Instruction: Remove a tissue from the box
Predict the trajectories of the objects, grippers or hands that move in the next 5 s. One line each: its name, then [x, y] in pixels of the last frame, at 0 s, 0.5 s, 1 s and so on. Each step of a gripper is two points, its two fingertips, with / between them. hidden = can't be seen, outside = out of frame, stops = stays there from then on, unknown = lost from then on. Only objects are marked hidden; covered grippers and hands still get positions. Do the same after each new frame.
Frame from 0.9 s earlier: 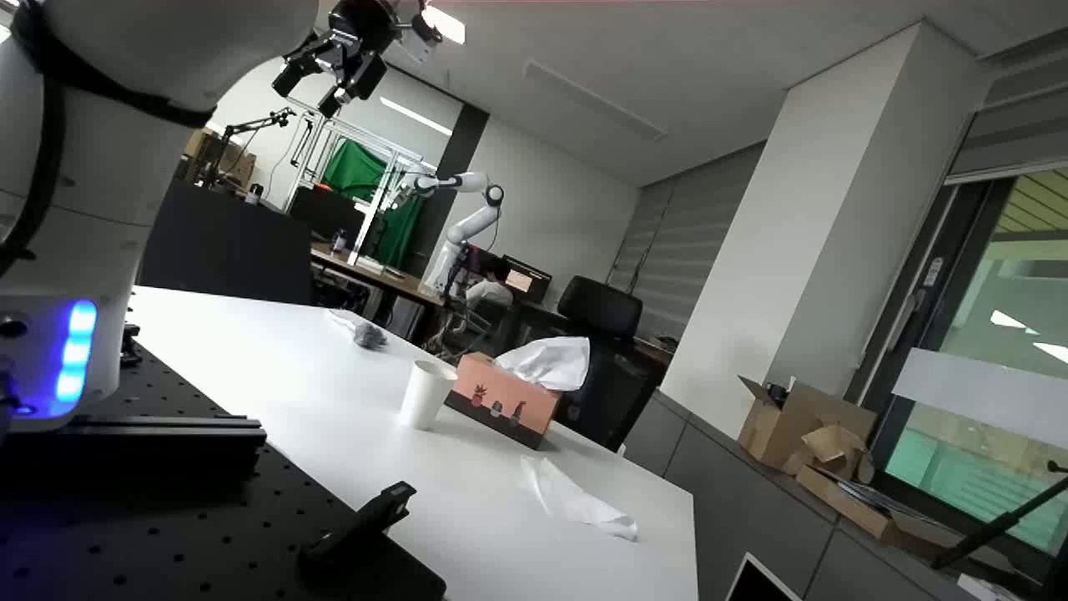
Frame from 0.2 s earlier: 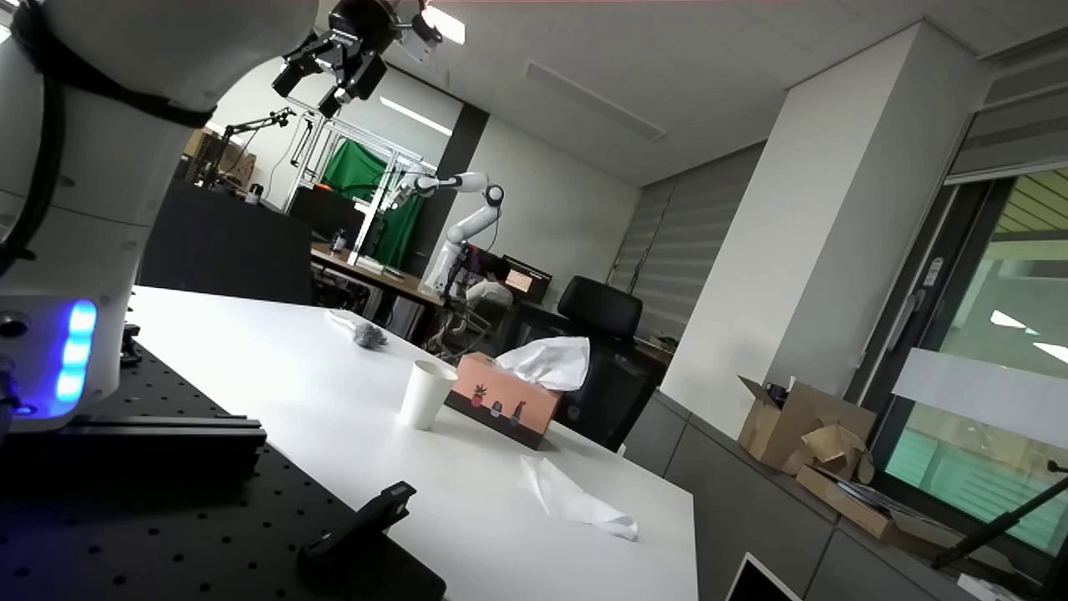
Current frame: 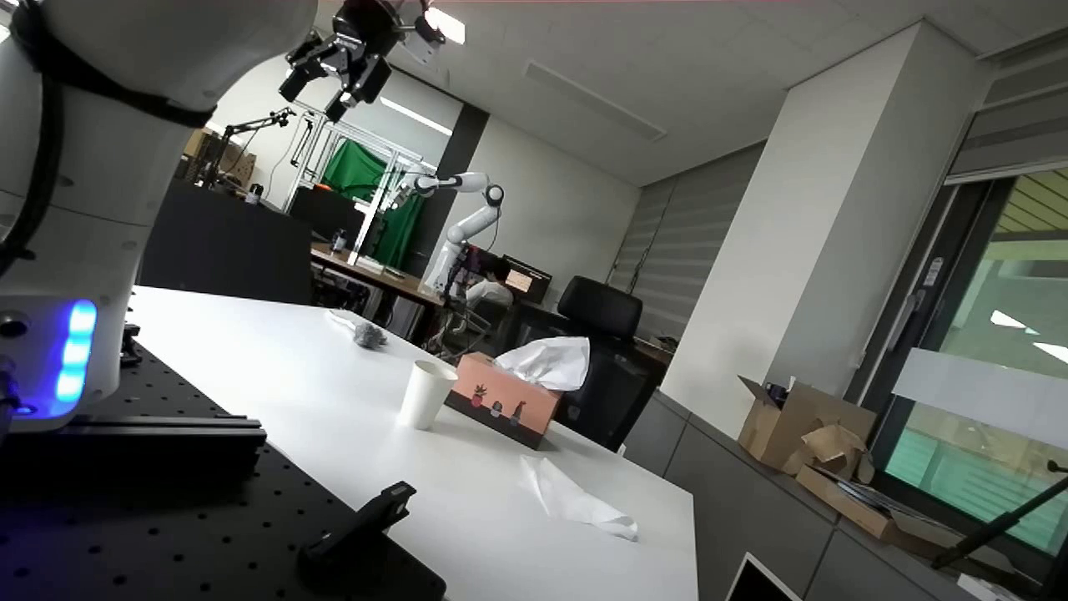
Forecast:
gripper: [333, 118]/[291, 99] [422, 174]/[384, 163] [456, 201]/[420, 193] [456, 201]/[420, 192] [483, 221]/[449, 211] [530, 257]/[499, 248] [548, 270]/[518, 261] [548, 269]/[518, 260] [554, 288]/[525, 279] [570, 308]/[546, 300] [568, 331]/[553, 327]

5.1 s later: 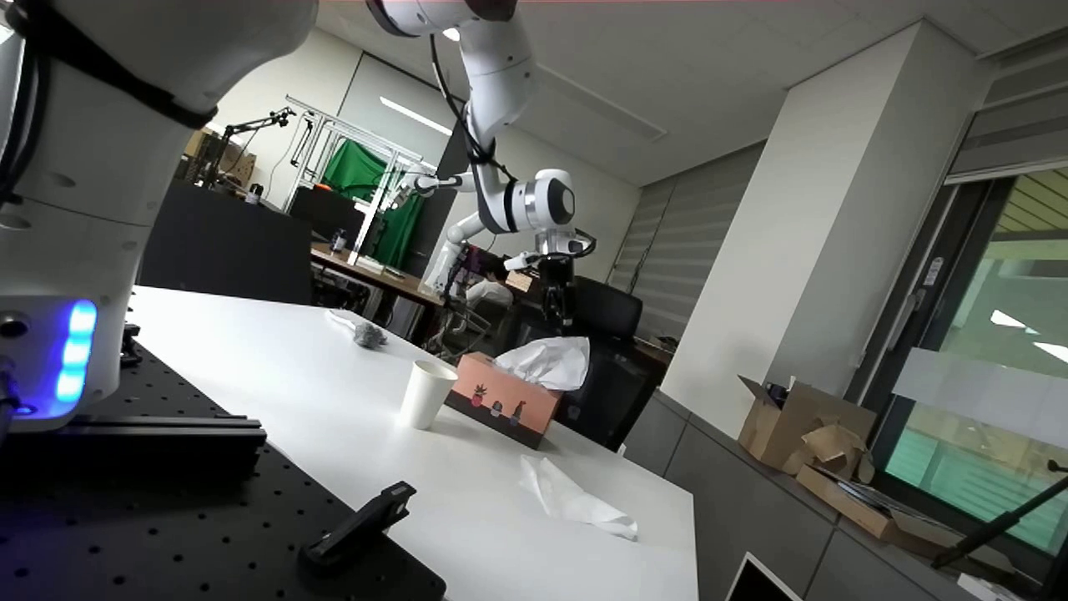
white tissue: [546, 364] [546, 363] [547, 363] [549, 362] [570, 353] [592, 344] [603, 349] [587, 396] [570, 442] [572, 457] [570, 464]
gripper: [567, 334]/[553, 330] [565, 343]/[555, 342] [562, 344]/[559, 344] [563, 340]/[563, 340] [588, 297]/[588, 297] [626, 263]/[626, 263] [646, 319]/[646, 319] [618, 367]/[617, 367] [606, 377]/[606, 377] [609, 395]/[608, 395] [611, 391]/[589, 395]

